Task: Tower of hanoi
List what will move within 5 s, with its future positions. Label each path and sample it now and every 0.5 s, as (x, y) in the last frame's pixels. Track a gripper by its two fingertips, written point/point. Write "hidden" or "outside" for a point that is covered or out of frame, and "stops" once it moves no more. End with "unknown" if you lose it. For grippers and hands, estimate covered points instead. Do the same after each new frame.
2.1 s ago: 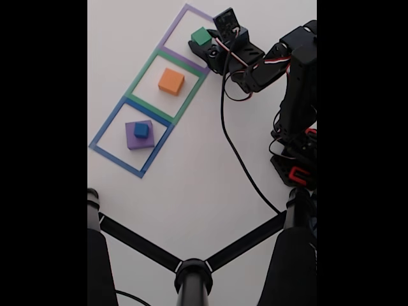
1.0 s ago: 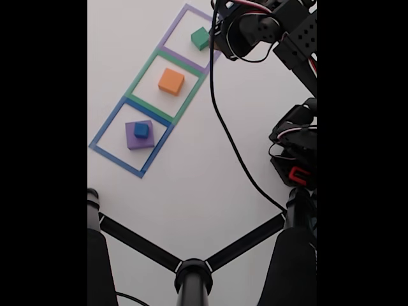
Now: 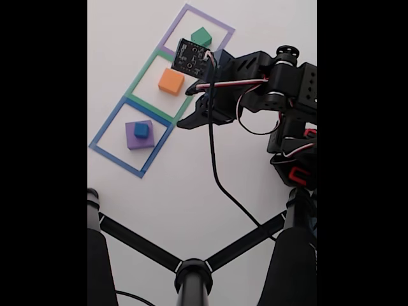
small blue cube: (142, 131) (142, 131) (142, 131) (142, 131) (142, 131) (142, 131) (142, 131) (141, 130) (136, 128) (149, 91) (172, 69)
black robot gripper: (177, 125)/(186, 93) (156, 144)/(163, 101) (149, 150)/(155, 108) (142, 153)/(147, 112) (135, 155)/(139, 114) (134, 156)/(138, 117) (134, 144)/(138, 119) (137, 138)/(141, 121) (133, 136)/(136, 120) (145, 99)/(151, 84) (167, 77)/(176, 63)

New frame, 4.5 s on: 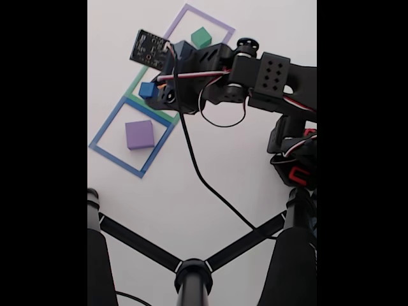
small blue cube: (149, 91) (172, 69) (196, 48) (219, 26) (212, 24) (207, 26) (203, 30) (201, 33) stops
black robot gripper: (145, 99)/(151, 84) (167, 77)/(176, 63) (190, 55)/(200, 43) (212, 33)/(224, 23) (205, 31)/(218, 22) (200, 32)/(213, 24) (196, 36)/(209, 27) (189, 40)/(206, 28) (182, 39)/(206, 21) (182, 29)/(215, 6) (205, 61)/(236, 29)

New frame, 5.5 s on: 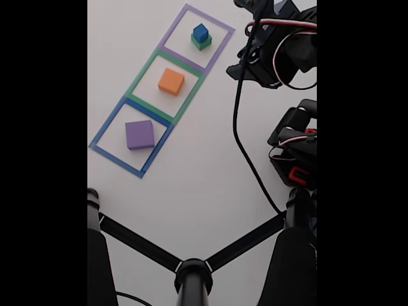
orange cube: (171, 82) (171, 82) (171, 82) (171, 82) (171, 82) (171, 82) (171, 82) (171, 82) (170, 82) (169, 83) (162, 72)
black robot gripper: (227, 70)/(239, 54) (203, 82)/(217, 60) (178, 95)/(195, 66) (165, 99)/(185, 66) (161, 99)/(182, 62) (159, 99)/(180, 63) (157, 106)/(176, 69) (159, 101)/(176, 70) (161, 95)/(176, 72) (161, 94)/(174, 74) (154, 85)/(169, 62)

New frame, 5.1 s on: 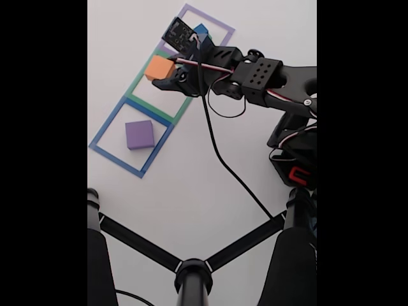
orange cube: (160, 69) (159, 86) (159, 103) (158, 120) (151, 124) (144, 128) (139, 131) stops
black robot gripper: (152, 82)/(168, 59) (153, 100)/(165, 75) (154, 118)/(163, 90) (154, 136)/(161, 106) (147, 139)/(153, 110) (140, 142)/(145, 115) (135, 145)/(140, 118) (132, 147)/(137, 119) (141, 134)/(146, 106) (168, 94)/(175, 72) (196, 54)/(204, 38)

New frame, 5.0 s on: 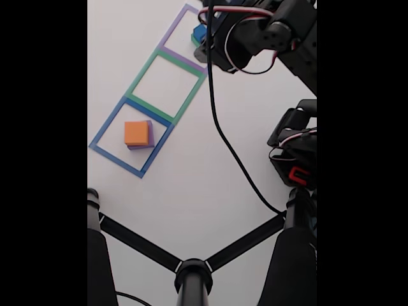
small blue cube: (201, 33) (201, 33) (201, 33) (201, 33) (201, 33) (201, 33) (201, 33) (201, 31) (198, 29) (201, 15) (194, 33)
black robot gripper: (196, 54)/(204, 38) (233, 22)/(242, 10) (200, 40)/(221, 19) (187, 41)/(219, 19) (183, 41)/(211, 21) (186, 43)/(210, 26) (187, 38)/(206, 26) (192, 34)/(205, 25) (189, 32)/(202, 22) (193, 22)/(206, 11) (187, 40)/(199, 28)

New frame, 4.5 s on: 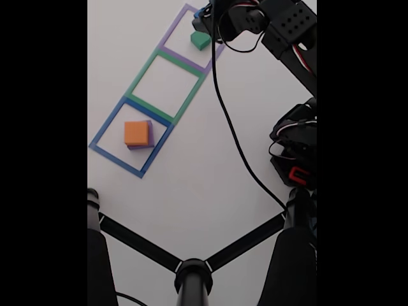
small blue cube: (201, 15) (194, 33) (187, 50) (178, 66) (171, 75) (173, 80) (173, 85) stops
black robot gripper: (193, 22)/(206, 11) (187, 40)/(199, 28) (180, 58)/(191, 45) (171, 75)/(182, 60) (164, 82)/(174, 67) (166, 86)/(175, 72) (162, 91)/(172, 74) (154, 94)/(169, 69) (185, 61)/(195, 46) (224, 35)/(231, 21) (210, 37)/(231, 17)

